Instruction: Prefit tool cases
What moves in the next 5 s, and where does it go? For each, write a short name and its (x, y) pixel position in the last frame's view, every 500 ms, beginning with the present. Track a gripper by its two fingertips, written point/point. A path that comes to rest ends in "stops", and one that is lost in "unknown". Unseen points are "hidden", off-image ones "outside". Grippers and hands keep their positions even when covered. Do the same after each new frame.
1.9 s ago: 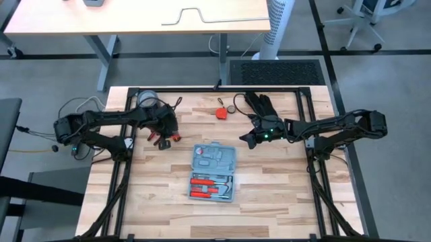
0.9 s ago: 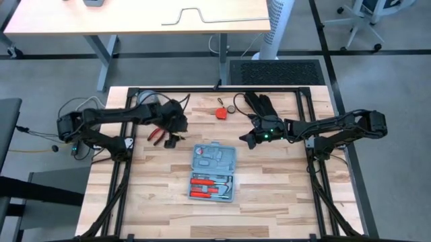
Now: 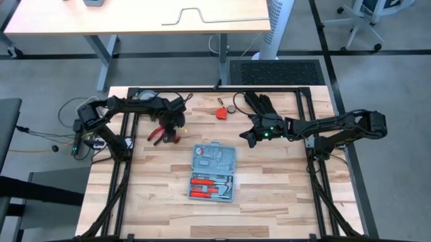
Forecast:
hex key set in red holder: (175, 138) (169, 148) (163, 156) (162, 157) hidden hidden hidden hidden hidden hidden hidden
left gripper: (171, 137)/(177, 136) (165, 144)/(172, 140) (161, 150)/(168, 144) (162, 154)/(169, 149) (160, 154)/(167, 147) (159, 154)/(165, 146) (158, 154)/(165, 147) (158, 154)/(165, 147) (159, 154)/(165, 148) stops

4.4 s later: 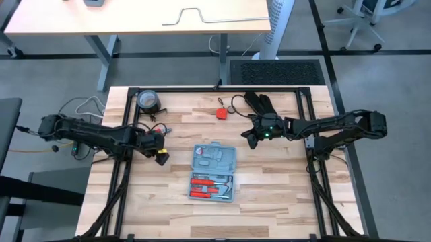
left gripper: (159, 154)/(165, 149) (161, 155)/(167, 150) (163, 155)/(169, 150) (164, 154)/(170, 150) (165, 154)/(171, 149) (166, 154)/(172, 150) (167, 155)/(173, 151) (173, 151)/(179, 146) (179, 148)/(184, 142) (183, 145)/(188, 140) (183, 146)/(187, 140)

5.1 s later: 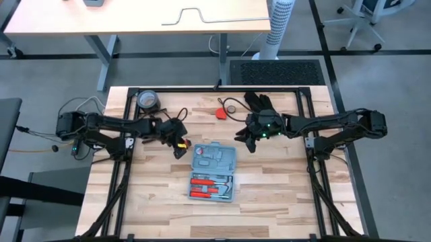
open grey tool case with tools: (212, 172) (212, 172) (212, 172) (212, 172) (212, 172) (212, 172) (212, 172) (213, 174) (214, 177) (216, 181) (216, 181)
right gripper: (234, 139)/(236, 134) (234, 136)/(237, 128) (236, 136)/(238, 129) (236, 134)/(239, 127) (233, 132)/(236, 126) (218, 135)/(221, 129) (203, 137)/(207, 131) (201, 141)/(205, 135) (209, 146)/(211, 139) (217, 151)/(218, 142) (218, 150)/(220, 143)

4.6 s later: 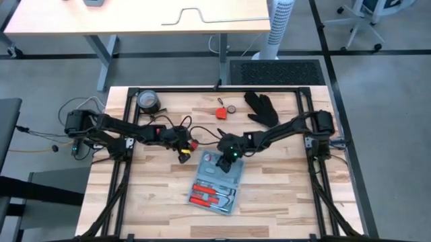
hex key set in red holder: (193, 145) (194, 145) (195, 144) (191, 143) (186, 141) stops
left gripper: (189, 148)/(193, 141) (191, 148)/(195, 140) (193, 147)/(197, 140) (191, 146)/(195, 138) (185, 144)/(189, 137) stops
right gripper: (218, 152)/(219, 143) (218, 150)/(220, 143) (218, 148)/(222, 142) (218, 148)/(222, 142) (216, 144)/(221, 138) (224, 145)/(229, 139) (227, 148)/(232, 143) (227, 149)/(232, 144) (227, 147)/(232, 143) stops

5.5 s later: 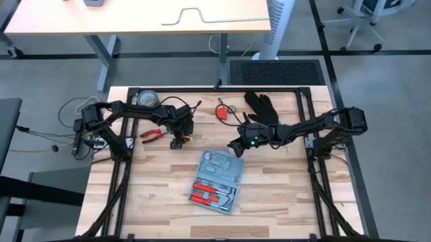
hex key set in red holder: (185, 138) hidden hidden (181, 136) (181, 136) (188, 137) (201, 138) (204, 138) (204, 138) (205, 141) (203, 144)
left gripper: (184, 141)/(189, 136) (182, 140)/(187, 135) (180, 138)/(185, 134) (179, 138)/(184, 133) (179, 138)/(183, 132) (186, 139)/(189, 134) (197, 141)/(200, 136) (201, 141)/(203, 136) (201, 142)/(203, 136) (196, 143)/(202, 137) (187, 142)/(195, 136)
right gripper: (228, 145)/(232, 141) (228, 145)/(232, 141) (225, 144)/(230, 139) (214, 139)/(220, 134) (203, 135)/(209, 129) (199, 132)/(204, 126) (206, 135)/(206, 129) (207, 139)/(206, 132) (207, 140)/(205, 134) stops

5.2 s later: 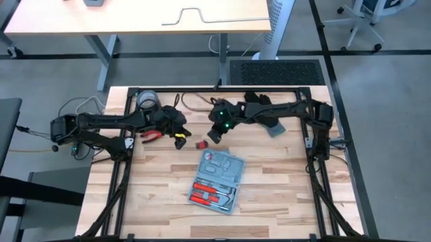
hex key set in red holder: (201, 145) (201, 145) (204, 144) (206, 143) (208, 141) (207, 141) (208, 141) (209, 143) (211, 145) (213, 147) (218, 148)
left gripper: (182, 141)/(191, 134) (190, 148)/(195, 135) (198, 149)/(200, 142) (201, 147)/(202, 143) (202, 145)/(203, 142) (202, 145)/(203, 142) (201, 144)/(203, 142) (200, 144)/(201, 142) stops
right gripper: (211, 139)/(207, 134) (209, 141)/(205, 138) (209, 144)/(205, 139) (210, 144)/(206, 138) (211, 143)/(207, 137) (211, 143)/(207, 137) (211, 143)/(208, 137) (213, 144)/(210, 139) (214, 147)/(212, 141) (216, 149)/(215, 143) (222, 151)/(220, 145)

